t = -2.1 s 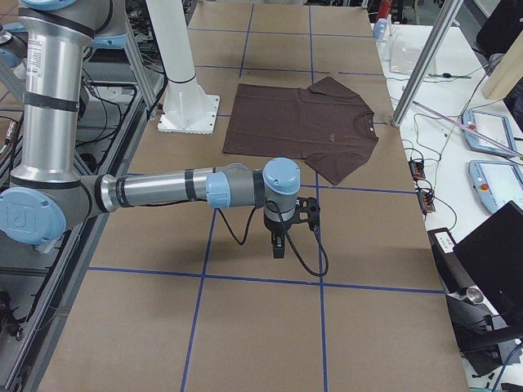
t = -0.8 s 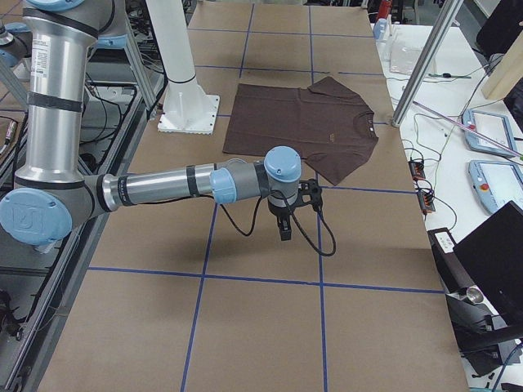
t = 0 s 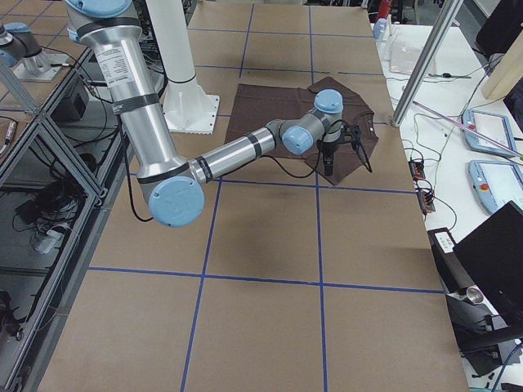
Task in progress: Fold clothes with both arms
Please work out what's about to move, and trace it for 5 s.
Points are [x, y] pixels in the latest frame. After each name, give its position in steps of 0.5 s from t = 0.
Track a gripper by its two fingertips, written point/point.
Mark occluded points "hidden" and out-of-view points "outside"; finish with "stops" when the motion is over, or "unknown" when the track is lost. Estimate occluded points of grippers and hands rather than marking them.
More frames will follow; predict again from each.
robot's right gripper: [327, 156]/[328, 175] [339, 157]/[336, 174] [337, 167]/[334, 181] [338, 172]/[335, 184] [339, 176]/[337, 185] [339, 177]/[337, 186] [338, 178]/[336, 186] [337, 180]/[336, 186] [337, 182]/[336, 184] [336, 177]/[336, 177] [333, 157]/[333, 157]

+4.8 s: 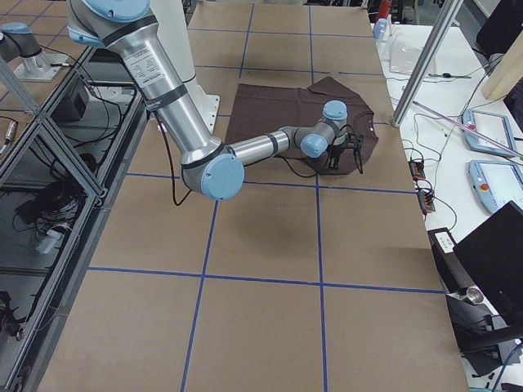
robot's left gripper: outside outside outside outside outside/[301, 2] [310, 23]/[311, 27] [317, 45]/[320, 51] [323, 61]/[326, 69] [327, 70]/[329, 76] [327, 73]/[329, 79] [327, 75]/[328, 80]
robot's right gripper: [335, 167]/[335, 167] [334, 143]/[334, 143] [343, 137]/[342, 137] [344, 135]/[342, 139] [335, 117]/[329, 132] [321, 116]/[314, 133] [316, 123]/[309, 141] [317, 126]/[310, 144] stops

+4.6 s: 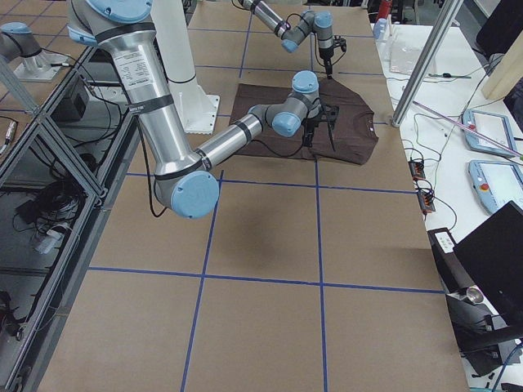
robot's left gripper: [327, 74]/[328, 79] [327, 76]/[329, 81] [328, 77]/[329, 81] [331, 79]/[331, 79] [332, 84]/[332, 84] [336, 91]/[336, 91] [336, 91]/[337, 92] [321, 83]/[323, 88] [303, 77]/[305, 81] stops
robot's right gripper: [315, 128]/[310, 146] [315, 128]/[310, 146] [315, 129]/[309, 147] [315, 130]/[309, 148] [314, 130]/[309, 148] [313, 130]/[308, 148] [313, 127]/[308, 145] [297, 119]/[291, 136] [251, 120]/[244, 135] [240, 129]/[230, 142] [235, 139]/[225, 150]

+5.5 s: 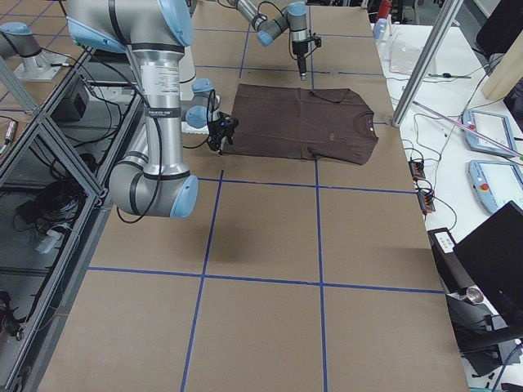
brown T-shirt: [300, 123] [300, 123] [300, 123] [300, 123] [300, 123] [300, 123] [300, 123] [300, 123] [297, 122] [292, 121] [287, 119]
robot's left gripper: [302, 77]/[303, 81] [302, 77]/[303, 81] [300, 75]/[303, 79] [272, 75]/[276, 79] [248, 83]/[252, 89] [239, 84]/[242, 90] [237, 83]/[240, 89] [238, 85]/[239, 88] [238, 85]/[238, 86] [233, 81]/[233, 81] [220, 74]/[220, 74]
robot's right gripper: [231, 145]/[221, 155] [227, 149]/[223, 154] [225, 149]/[225, 149] [225, 143]/[225, 143] [226, 142]/[225, 142] [225, 141]/[225, 142] [225, 141]/[225, 142] [225, 142]/[225, 142] [225, 142]/[225, 142] [223, 143]/[223, 143] [214, 135]/[214, 135]

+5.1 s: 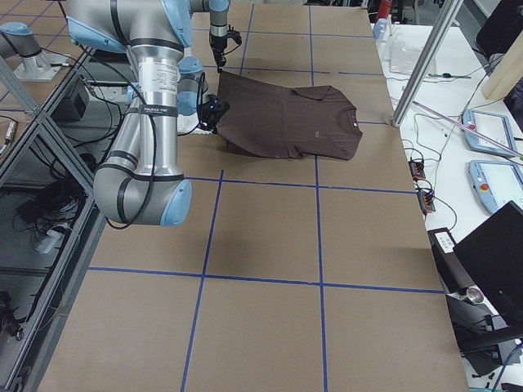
brown T-shirt: [286, 119] [296, 121] [307, 122] [314, 122] [317, 122] stops
robot's left gripper: [220, 74]/[221, 74] [249, 74]/[249, 74] [288, 74]/[288, 74] [313, 78]/[313, 78] [321, 78]/[321, 78] [326, 79]/[326, 79] [327, 79]/[328, 80] [328, 77]/[331, 79] [330, 73]/[332, 75] stops
robot's right gripper: [216, 133]/[215, 134] [244, 129]/[244, 130] [290, 139]/[289, 139] [324, 147]/[324, 147] [338, 149]/[338, 149] [342, 149]/[342, 149] [345, 147]/[345, 148] [345, 133]/[339, 143] [316, 140]/[309, 152] [294, 146]/[286, 157] [289, 148]/[281, 158]

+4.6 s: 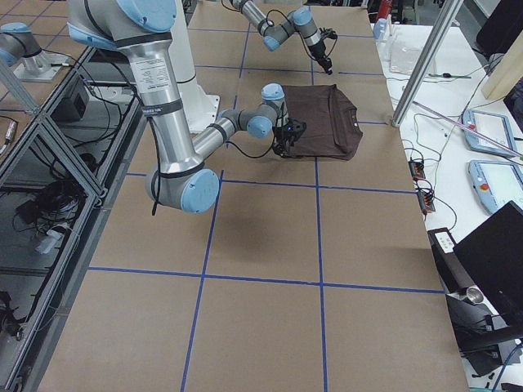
brown T-shirt: [319, 122] [319, 122] [318, 122] [318, 122] [302, 128] [284, 135] [275, 137] [265, 140] stops
robot's left gripper: [327, 73]/[330, 75] [327, 73]/[330, 75] [327, 73]/[330, 75] [327, 73]/[330, 75] [327, 73]/[330, 75] [327, 73]/[330, 75] [323, 72]/[326, 73] [292, 79]/[296, 79] [271, 89]/[276, 91] [262, 93]/[266, 96] [259, 95]/[264, 98]
robot's right gripper: [291, 147]/[283, 157] [287, 150]/[282, 157] [286, 151]/[281, 157] [283, 153]/[283, 153] [262, 145]/[262, 145] [213, 142]/[213, 142] [206, 134]/[200, 144] [244, 126]/[233, 142] [274, 129]/[264, 146] [277, 131]/[268, 147] [277, 132]/[268, 148]

